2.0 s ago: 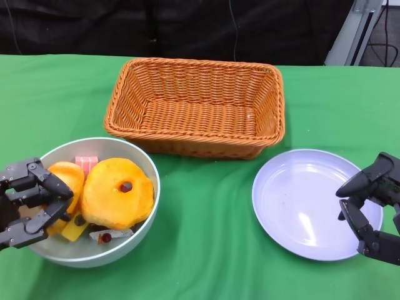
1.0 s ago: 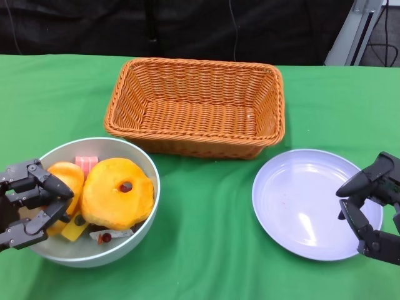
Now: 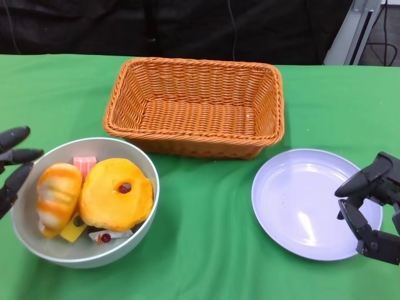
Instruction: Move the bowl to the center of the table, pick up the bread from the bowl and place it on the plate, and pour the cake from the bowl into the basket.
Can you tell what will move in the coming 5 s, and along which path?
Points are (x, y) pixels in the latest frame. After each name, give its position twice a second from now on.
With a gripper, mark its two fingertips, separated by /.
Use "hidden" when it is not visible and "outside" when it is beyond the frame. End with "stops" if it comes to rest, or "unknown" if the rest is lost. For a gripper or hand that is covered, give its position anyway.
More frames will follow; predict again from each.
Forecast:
pale gray-green bowl: (86, 202) (86, 202) (86, 202) (86, 202) (86, 202) (86, 202) (89, 203) (110, 208) (135, 213) (155, 218) (166, 221)
ring bread with striped edge: (59, 199) (59, 199) (59, 199) (59, 199) (59, 199) (59, 199) (62, 200) (83, 205) (108, 212) (127, 217) (137, 220)
plain orange ring bread: (117, 194) (117, 194) (117, 194) (117, 194) (117, 194) (117, 194) (120, 194) (140, 199) (164, 204) (182, 208) (193, 210)
pink cake slice: (86, 172) (86, 172) (86, 172) (86, 172) (86, 172) (86, 172) (87, 173) (104, 177) (124, 182) (140, 186) (150, 189)
yellow cake slice: (76, 225) (76, 225) (76, 225) (76, 225) (76, 225) (76, 225) (79, 226) (99, 231) (122, 238) (141, 243) (152, 246)
chocolate cake slice with cherry: (111, 232) (111, 232) (111, 232) (111, 232) (111, 232) (111, 232) (115, 233) (134, 238) (157, 243) (175, 247) (186, 250)
left black robot gripper: (33, 163)/(29, 129) (23, 159)/(14, 122) (9, 159)/(0, 128) (9, 154)/(0, 128) (19, 155)/(18, 135) (33, 159)/(33, 142) (42, 162)/(43, 149) (60, 165)/(63, 155) (80, 168)/(85, 160) (97, 170)/(102, 165) (108, 170)/(111, 168)
right black robot gripper: (340, 201)/(335, 194) (334, 199)/(329, 193) (326, 195)/(323, 188) (317, 194)/(313, 187) (314, 196)/(312, 189) (315, 196)/(311, 190) (315, 197)/(311, 191) (311, 197)/(308, 191) (307, 198)/(304, 192) (303, 197)/(301, 191) (301, 196)/(298, 190)

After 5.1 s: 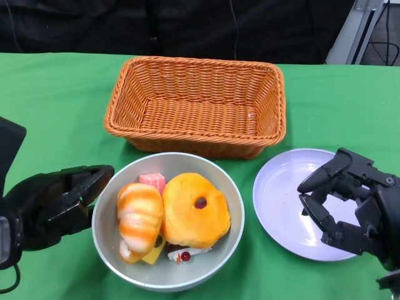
pale gray-green bowl: (168, 222) (180, 223) (189, 224) stops
ring bread with striped edge: (139, 221) (151, 221) (160, 221) (162, 221) (162, 221) (162, 221) (162, 221) (162, 221) (162, 221) (162, 221) (157, 222)
plain orange ring bread: (195, 211) (206, 212) (216, 214) (218, 215) (218, 215) (218, 215) (218, 215) (218, 215) (218, 215) (218, 215) (214, 215)
pink cake slice: (152, 189) (164, 189) (174, 189) stops
yellow cake slice: (154, 246) (164, 246) (171, 247) stops
chocolate cake slice with cherry: (188, 251) (198, 253) (206, 254) stops
left black robot gripper: (111, 170)/(113, 169) (121, 169)/(123, 167) (128, 168)/(130, 166) (130, 166)/(131, 164) (103, 173)/(98, 150) (80, 186)/(75, 141) (74, 187)/(80, 162) (72, 188)/(80, 170) (69, 189)/(81, 178) (68, 189)/(79, 179) (69, 191)/(80, 181)
right black robot gripper: (300, 196)/(298, 190) (300, 196)/(296, 190) (301, 196)/(296, 189) (298, 195)/(293, 188) (298, 197)/(293, 191) (303, 203)/(299, 197) (296, 223)/(284, 202) (256, 245)/(230, 190) (216, 266)/(176, 178) (216, 257)/(183, 187) (209, 272)/(172, 203)

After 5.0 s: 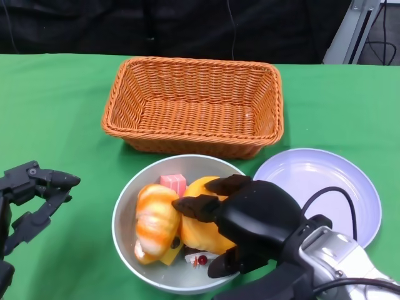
pale gray-green bowl: (188, 224) (186, 224) (185, 224) (184, 223) (183, 223) (183, 223) (183, 223) (184, 222) (188, 218) (184, 217) (183, 216)
ring bread with striped edge: (157, 222) (149, 222) (151, 223) (153, 223) (154, 224) (154, 224) (154, 224) (155, 222) (159, 217) (156, 218) (155, 215)
plain orange ring bread: (214, 215) (209, 214) (209, 215) (208, 216) (208, 216) (208, 216) (208, 216) (209, 215) (211, 212) (208, 214) (205, 211)
yellow cake slice: (171, 247) (168, 246) (167, 246) (167, 247) (166, 247) (166, 247) (166, 247) (167, 246) (169, 242) (166, 243) (164, 240)
right black robot gripper: (209, 272)/(172, 203) (194, 269)/(159, 201) (192, 252)/(163, 207) (190, 235)/(167, 212) (196, 232)/(176, 215) (201, 248)/(174, 200) (192, 258)/(158, 178) (195, 251)/(165, 176) (198, 239)/(177, 176) (193, 242)/(176, 184) (189, 237)/(174, 182)

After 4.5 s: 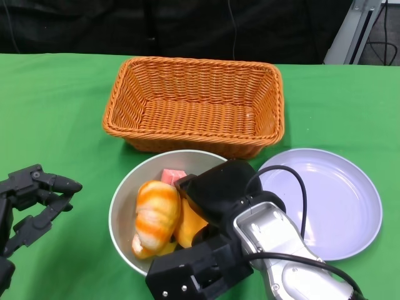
pale gray-green bowl: (184, 217) (183, 216) (181, 214) (178, 212) (176, 211) stops
ring bread with striped edge: (156, 218) (155, 215) (153, 212) (151, 208) (149, 205) (149, 205) (149, 205) (149, 205) (149, 205) (148, 205) (147, 202)
plain orange ring bread: (208, 214) (205, 211) (203, 208) (200, 212) (197, 221) stops
pink cake slice: (173, 184) (171, 182) (170, 181) (172, 178) (177, 177) stops
yellow cake slice: (166, 243) (164, 240) (162, 237) (159, 233) (155, 229) stops
right black robot gripper: (193, 242)/(176, 184) (189, 237)/(174, 182) (185, 231)/(172, 180) (183, 214)/(169, 176) (182, 194)/(164, 173) (183, 199)/(164, 182) (186, 220)/(164, 191) (186, 246)/(156, 190) (184, 265)/(149, 188) (183, 267)/(152, 189) (182, 261)/(153, 187)

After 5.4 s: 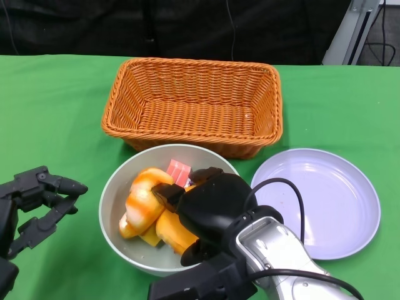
ring bread with striped edge: (146, 202) (142, 202) (144, 202) (146, 203) (142, 197) (138, 195) (143, 202) (144, 204) (141, 200) (144, 203) (144, 204)
right black robot gripper: (182, 262)/(152, 189) (174, 266)/(143, 187) (173, 262)/(143, 189) (172, 259)/(142, 191) (165, 246)/(136, 180) (158, 240)/(130, 172) (157, 239)/(128, 171) (159, 241)/(131, 176) (155, 231)/(130, 168) (151, 231)/(127, 169) (151, 232)/(127, 172)

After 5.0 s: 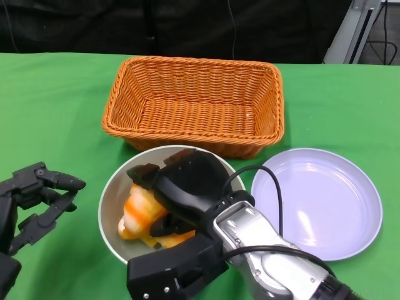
ring bread with striped edge: (144, 204) (146, 200) (153, 189) (172, 178) (235, 166) (296, 161) (318, 192) (319, 197) (313, 197) (310, 197) (298, 181)
left black robot gripper: (76, 192)/(86, 184) (76, 190)/(84, 183) (76, 190)/(85, 182) (76, 189)/(84, 182) (72, 189)/(81, 180) (68, 189)/(77, 181) (67, 188)/(75, 180) (66, 189)/(74, 181) (66, 189)/(74, 181) (66, 189)/(74, 181) (68, 191)/(78, 184)
right black robot gripper: (151, 232)/(127, 172) (147, 226)/(126, 170) (152, 212)/(132, 159) (168, 197)/(152, 147) (233, 185)/(225, 131) (294, 178)/(292, 126) (318, 196)/(316, 162) (318, 195)/(316, 167) (316, 202)/(311, 158) (316, 208)/(310, 150) (300, 201)/(308, 123)

